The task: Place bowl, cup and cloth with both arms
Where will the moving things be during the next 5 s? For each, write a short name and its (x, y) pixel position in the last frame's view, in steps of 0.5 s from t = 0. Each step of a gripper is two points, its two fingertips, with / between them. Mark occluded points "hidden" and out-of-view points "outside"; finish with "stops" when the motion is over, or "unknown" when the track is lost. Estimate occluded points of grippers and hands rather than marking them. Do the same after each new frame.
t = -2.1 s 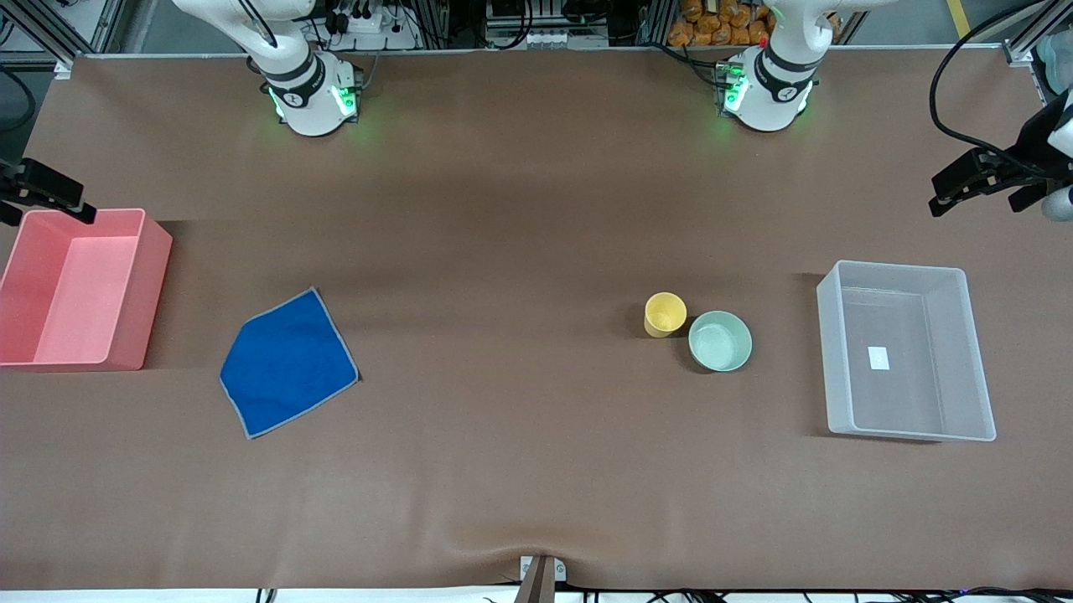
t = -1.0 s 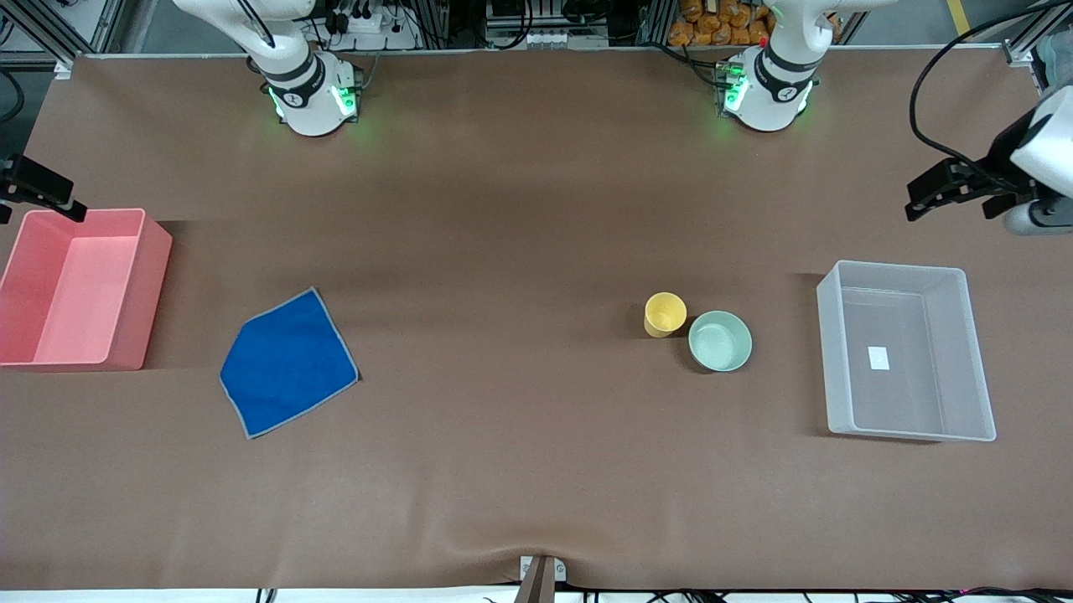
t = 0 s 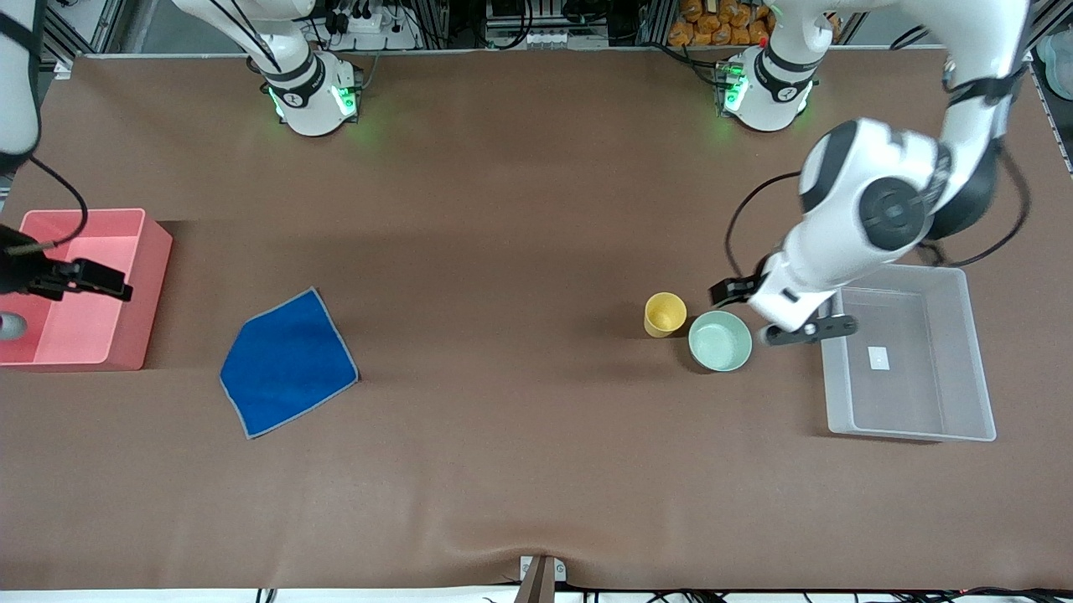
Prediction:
yellow cup: (664, 315) (664, 315) (664, 315) (664, 315) (669, 321) (712, 328) (826, 324) (896, 314) (895, 310) stops
blue cloth: (288, 362) (288, 362) (288, 362) (288, 362) (288, 362) (288, 362) (288, 362) (283, 362) (273, 363) (262, 363) (202, 342)
robot's left gripper: (721, 302)/(772, 295) (669, 322)/(710, 303) (666, 322)/(703, 302) (669, 317)/(700, 301) (679, 312)/(686, 309) (715, 321)/(716, 321) (859, 324)/(860, 323) (940, 307)/(942, 307) (932, 305)/(934, 305) (921, 306)/(922, 307) (912, 304)/(928, 308)
robot's right gripper: (64, 294)/(127, 294) (76, 314)/(131, 319) (113, 346)/(162, 352) (159, 365)/(201, 373) (199, 366)/(234, 377) (213, 357)/(247, 367) (226, 350)/(260, 360) (238, 352)/(258, 357) (245, 356)/(246, 356) (230, 365)/(231, 365) (176, 329)/(177, 329)

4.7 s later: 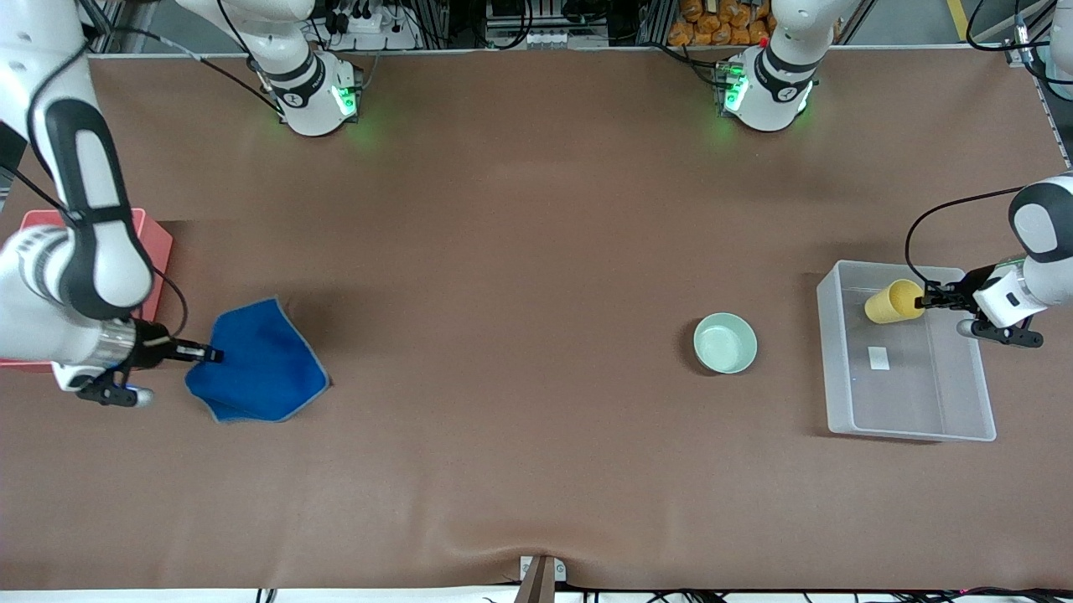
mint green bowl: (724, 343) (724, 343) (724, 343) (724, 343) (724, 343) (724, 343) (725, 344) (735, 351) (798, 357) (880, 353) (916, 358)
blue cloth: (258, 363) (168, 328) (114, 305) (78, 287) (49, 272) (41, 271) (34, 271) (40, 269) (48, 280) (58, 283) (95, 281)
robot's left gripper: (919, 304)/(920, 305) (916, 308)/(943, 314) (910, 333)/(961, 335) (825, 347)/(869, 333) (729, 336)/(767, 314) (737, 339)/(773, 315) (738, 331)/(753, 319) (748, 334)/(750, 332) (822, 344)/(824, 343) (918, 351)/(920, 350) (961, 360)/(963, 361)
robot's right gripper: (217, 355)/(218, 355) (136, 314)/(137, 314) (59, 284)/(60, 284) (25, 262)/(26, 262) outside outside outside outside outside (19, 256)/(20, 255) (36, 243)/(41, 239)

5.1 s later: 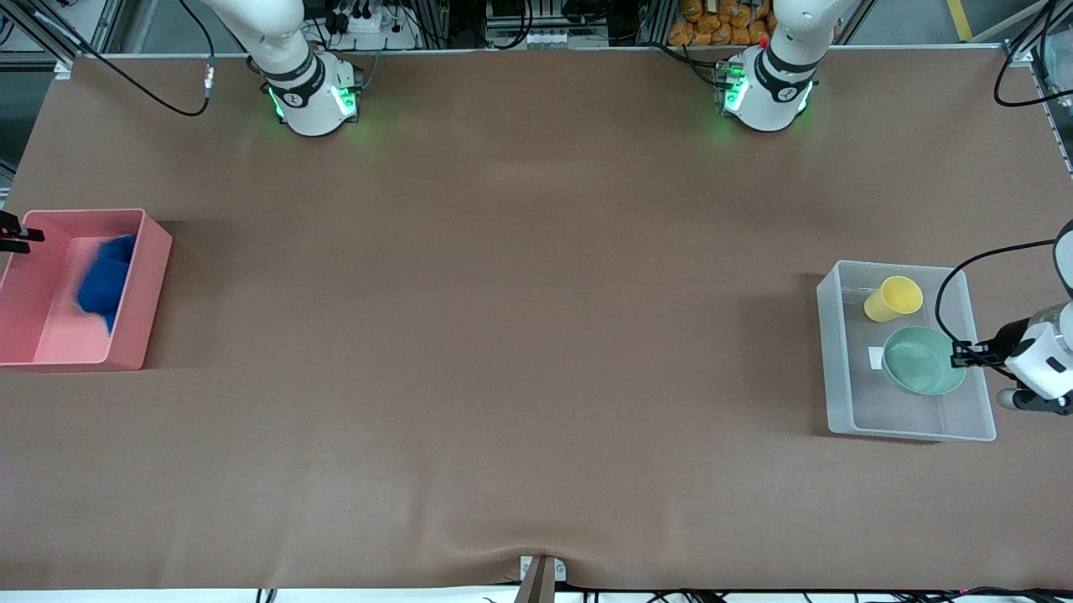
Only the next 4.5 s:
mint green bowl: (922, 360) (911, 368) (900, 377) (890, 384) stops
robot's left gripper: (957, 362)/(959, 362) (935, 369)/(936, 370) (915, 373)/(937, 375) (951, 365)/(1006, 366) (964, 317)/(1034, 322) (955, 279)/(1035, 284) (941, 246)/(1017, 248) (931, 225)/(1007, 226) (916, 213)/(990, 211) (913, 205)/(987, 202)
robot's right gripper: (31, 247)/(43, 237) (9, 279)/(44, 250) (35, 295)/(76, 269) (59, 290)/(112, 270) (71, 259)/(131, 251) (48, 205)/(115, 202) (46, 200)/(114, 197) stops

